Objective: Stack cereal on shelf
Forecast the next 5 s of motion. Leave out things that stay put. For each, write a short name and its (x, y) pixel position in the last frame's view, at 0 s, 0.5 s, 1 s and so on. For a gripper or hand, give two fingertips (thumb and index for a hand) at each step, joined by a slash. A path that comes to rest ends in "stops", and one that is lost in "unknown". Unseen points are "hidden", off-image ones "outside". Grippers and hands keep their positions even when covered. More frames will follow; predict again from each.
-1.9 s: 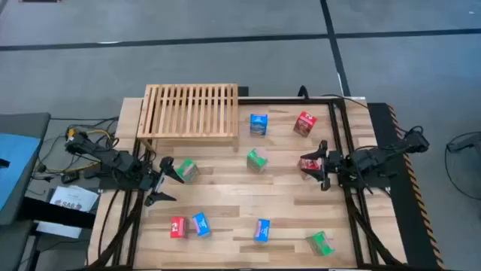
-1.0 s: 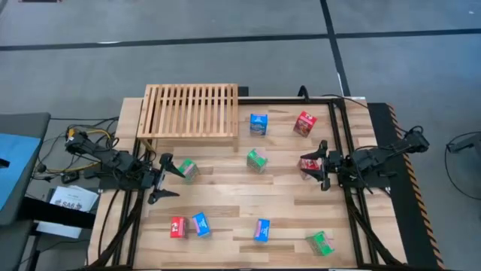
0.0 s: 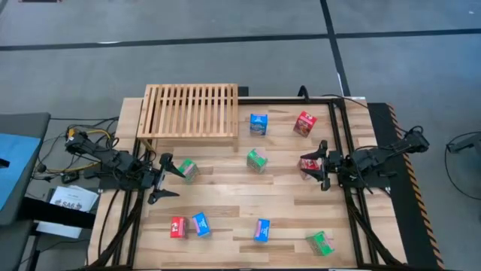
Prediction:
robot's right gripper: (300, 169)/(300, 157) (300, 169)/(300, 157) (300, 169)/(300, 157) (300, 169)/(300, 157) (300, 169)/(300, 157) (300, 169)/(300, 157) (300, 169)/(300, 157) (300, 169)/(300, 157) (301, 167)/(300, 156) (305, 163)/(302, 153) (308, 160)/(305, 150)

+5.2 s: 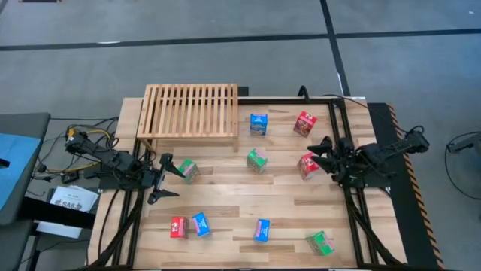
robot's right gripper: (311, 157)/(307, 147) (313, 148)/(311, 137) (292, 141)/(297, 131) (271, 146)/(278, 138) (256, 149)/(264, 141) (251, 153)/(260, 145) (251, 161)/(263, 149) (252, 163)/(264, 153) (253, 164)/(262, 156) (255, 162)/(261, 157) (255, 159)/(261, 153)

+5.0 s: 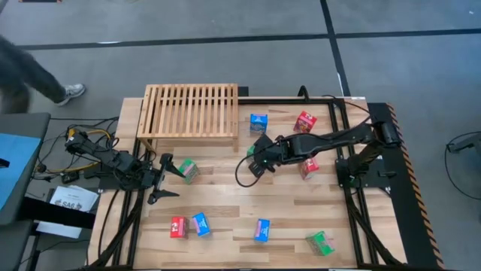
green cereal box: (256, 155) (255, 137) (249, 102) (242, 76) (230, 81) (231, 87) (226, 92) stops
robot's right gripper: (255, 159)/(261, 153) (254, 140)/(261, 133) (252, 103)/(257, 94) (241, 80)/(245, 70) (231, 85)/(235, 76) (233, 90)/(236, 81) (229, 95)/(231, 86) (229, 96)/(230, 87) (228, 92)/(230, 83) stops

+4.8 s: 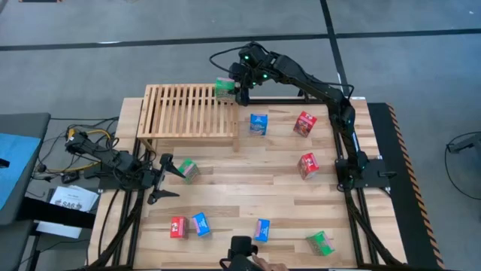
human hand: (252, 266)/(253, 255) (253, 265)/(254, 253) (254, 266)/(257, 253) (256, 267)/(259, 253) (260, 268)/(264, 256) (265, 269)/(269, 260) outside outside outside outside outside
robot's right gripper: (228, 94)/(230, 83) (228, 93)/(230, 82) (230, 95)/(233, 84) (230, 93)/(234, 82) (232, 93)/(236, 82) (241, 102)/(244, 91) (256, 115)/(260, 104) (270, 123)/(274, 110) (291, 127)/(296, 113) (306, 136)/(312, 124) (314, 146)/(320, 134)

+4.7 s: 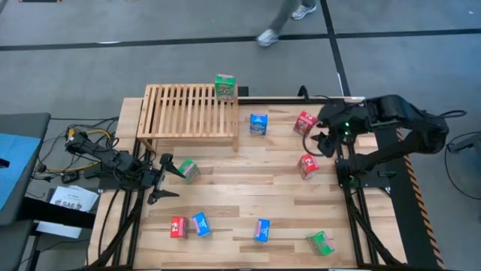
robot's left gripper: (185, 178)/(179, 195) (185, 178)/(179, 195) (185, 178)/(179, 195) (184, 175)/(177, 192) (186, 174)/(179, 191) (183, 166)/(176, 182) (178, 161)/(170, 178) (190, 173)/(183, 192) (200, 195)/(189, 212) (208, 207)/(196, 223) (209, 214)/(197, 229)
robot's right gripper: (310, 139)/(317, 127) (314, 150)/(321, 139) (314, 160)/(320, 149) stops

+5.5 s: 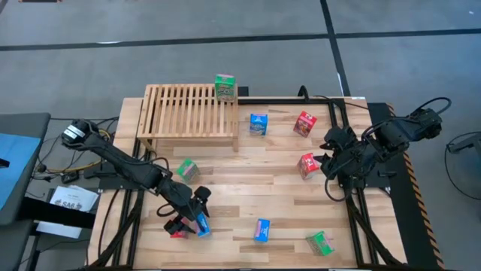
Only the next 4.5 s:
blue cereal box: (201, 225) (201, 225) (201, 225) (203, 225) (204, 225) (205, 224) (204, 204) (195, 147) (192, 112) (190, 91)
robot's left gripper: (209, 217)/(197, 232) (208, 215)/(196, 230) (209, 216)/(198, 230) (210, 215)/(199, 230) (208, 218)/(201, 228) (208, 219)/(202, 228) (210, 197)/(204, 208) (190, 134)/(191, 147) (185, 98)/(190, 111) (184, 74)/(189, 84)

